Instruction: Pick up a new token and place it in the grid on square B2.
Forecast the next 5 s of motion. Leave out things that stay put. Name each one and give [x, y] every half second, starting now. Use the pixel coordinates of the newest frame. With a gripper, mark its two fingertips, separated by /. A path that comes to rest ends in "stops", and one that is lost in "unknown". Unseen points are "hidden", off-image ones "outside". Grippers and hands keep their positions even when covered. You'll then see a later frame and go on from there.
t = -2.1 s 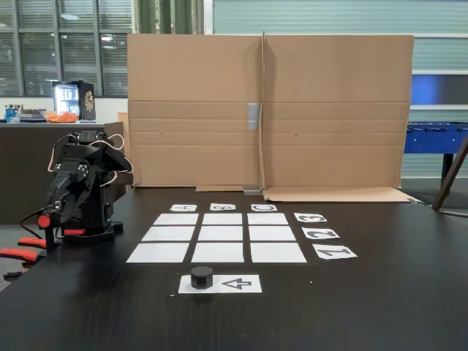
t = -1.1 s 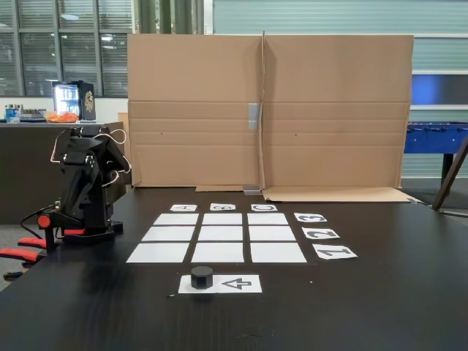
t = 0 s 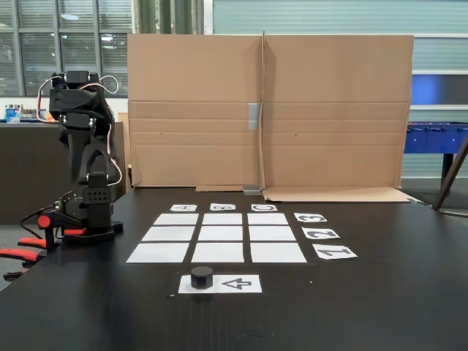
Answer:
gripper: [76, 187]/[77, 182] [109, 200]/[117, 197] [140, 226]/[155, 225] [166, 246]/[186, 247] [186, 257]/[208, 259] [193, 263]/[216, 266] [192, 269]/[215, 272] [195, 273]/[218, 276] [192, 278]/[214, 282] [191, 280]/[212, 284] [191, 280]/[205, 283]

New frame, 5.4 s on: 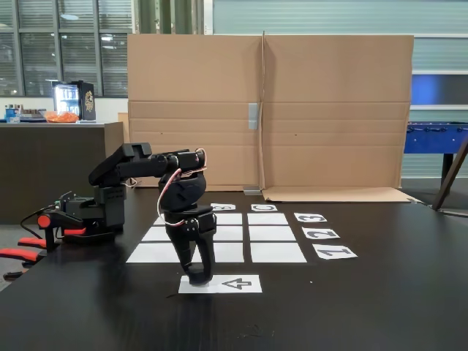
black cylindrical token: [200, 274] [204, 223] [218, 173] [224, 164] [225, 186] [211, 213] [208, 221] [211, 228] [215, 228] [219, 228] [219, 228]
gripper: [192, 279]/[205, 281] [194, 221]/[206, 218] [215, 169]/[228, 162] [219, 172]/[232, 168] [219, 195]/[232, 192] [205, 219]/[217, 217] [202, 228]/[214, 227] [208, 232]/[220, 232] [212, 234]/[224, 234] stops

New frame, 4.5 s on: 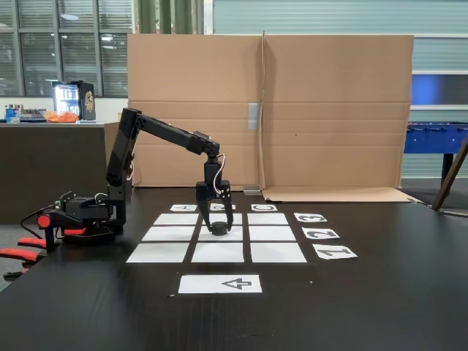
gripper: [212, 234]/[224, 233] [212, 234]/[224, 234] [210, 235]/[234, 234] [208, 231]/[237, 231] [212, 214]/[241, 210] [203, 181]/[231, 171] [183, 164]/[207, 152] [161, 163]/[174, 146] [142, 168]/[146, 155] [132, 178]/[134, 172] [130, 187]/[131, 187]

